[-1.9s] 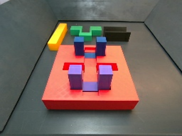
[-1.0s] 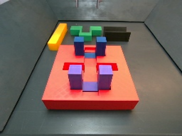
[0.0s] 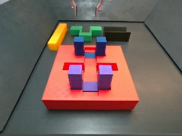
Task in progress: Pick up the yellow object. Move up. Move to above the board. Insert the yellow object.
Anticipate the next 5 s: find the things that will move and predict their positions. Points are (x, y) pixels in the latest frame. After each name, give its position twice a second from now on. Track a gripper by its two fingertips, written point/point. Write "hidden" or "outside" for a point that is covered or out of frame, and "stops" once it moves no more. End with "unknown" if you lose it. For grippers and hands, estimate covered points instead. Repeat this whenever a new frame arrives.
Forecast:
gripper: (95, 16)/(76, 15) (89, 18)/(70, 16) (76, 20)/(57, 19) (74, 26)/(56, 25) (67, 27)/(50, 26) (67, 30)/(50, 29) (67, 34)/(51, 33) (66, 36)/(49, 34) (66, 37)/(50, 35) (62, 36)/(55, 36) (61, 36)/(54, 35)

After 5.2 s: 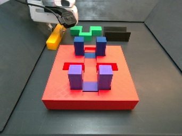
long yellow bar: (56, 36) (55, 31) (54, 26) hidden hidden hidden hidden hidden (106, 13) (105, 31) (103, 53)
gripper: (61, 36)/(53, 35) (61, 34)/(53, 34) (61, 29)/(54, 28) (57, 7)/(48, 6) outside outside outside outside outside (110, 28)/(94, 28) (108, 47)/(93, 47)

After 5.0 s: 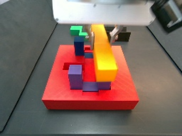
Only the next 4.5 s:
long yellow bar: (103, 53) (89, 54) (88, 56) (95, 58) (90, 64) (90, 69) (90, 68) (90, 69) (90, 68) (91, 68)
gripper: (108, 47)/(93, 47) (94, 48)/(80, 48) (95, 51)/(81, 50) (100, 52)/(87, 51) (95, 58)/(82, 57) (95, 64)/(83, 64) (95, 63)/(83, 63) stops

